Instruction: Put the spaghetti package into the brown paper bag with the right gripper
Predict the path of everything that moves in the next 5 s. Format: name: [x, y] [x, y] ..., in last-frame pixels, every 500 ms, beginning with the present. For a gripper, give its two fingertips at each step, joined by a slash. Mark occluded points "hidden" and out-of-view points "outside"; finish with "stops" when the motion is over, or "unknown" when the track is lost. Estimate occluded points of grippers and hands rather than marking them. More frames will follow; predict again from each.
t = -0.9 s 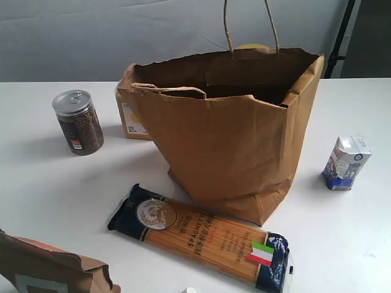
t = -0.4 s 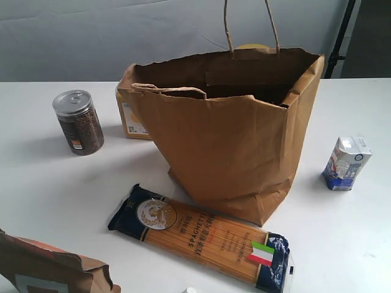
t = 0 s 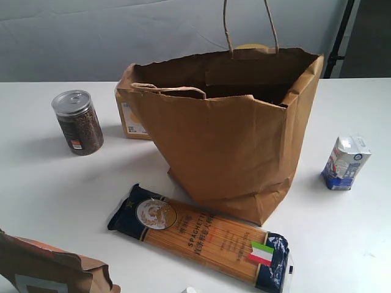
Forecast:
spaghetti package: [200, 237] [200, 237] [200, 237] [200, 237] [202, 239] [148, 182] [177, 93] [272, 20] [261, 44] [233, 70] hidden
brown paper bag with handles: [226, 127] [226, 127] [226, 127] [227, 123] [227, 121] [227, 121] [227, 121] [227, 121] [228, 123] [238, 129] [241, 133]
robot's right gripper: outside [264, 233]/[264, 233] [158, 240]/[208, 211] [170, 249]/[213, 216] [177, 250]/[202, 227] [157, 215]/[171, 202] outside outside [233, 31]/[247, 20] [234, 73]/[249, 60] [224, 84]/[257, 57]

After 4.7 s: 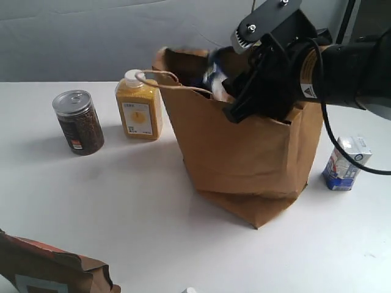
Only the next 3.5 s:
brown paper bag with handles: [244, 131] [239, 134] [234, 137] stops
robot's right gripper: [225, 88]/[256, 62] [237, 22]/[270, 1] outside outside outside stops

